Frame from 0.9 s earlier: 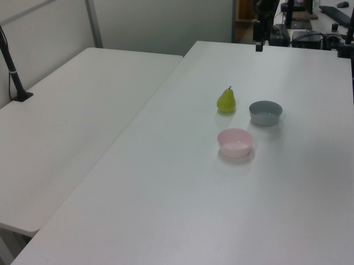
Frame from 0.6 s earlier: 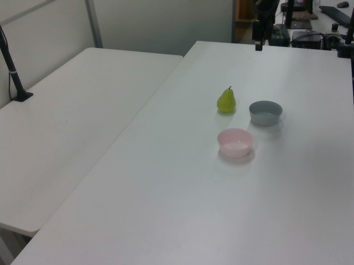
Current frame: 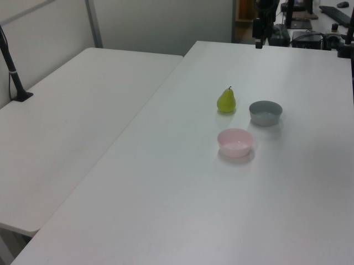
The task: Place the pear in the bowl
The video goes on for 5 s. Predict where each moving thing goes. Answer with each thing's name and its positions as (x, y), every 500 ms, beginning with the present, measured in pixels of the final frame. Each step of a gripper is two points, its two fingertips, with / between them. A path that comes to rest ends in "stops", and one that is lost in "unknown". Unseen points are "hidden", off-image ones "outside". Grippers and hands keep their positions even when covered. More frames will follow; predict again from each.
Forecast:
green pear: (226, 102) (226, 102) (226, 102) (226, 102) (227, 100) (225, 95) (224, 82) (228, 102) (234, 132) (237, 140) (237, 140)
gripper: (268, 38)/(259, 48) (256, 51)/(248, 63) (242, 73)/(236, 86) (234, 86)/(229, 100) (232, 95)/(227, 109) (230, 96)/(226, 107) (229, 76)/(225, 86) (231, 100)/(232, 112) (235, 128)/(239, 141) (234, 127)/(238, 145) (231, 101)/(231, 118)

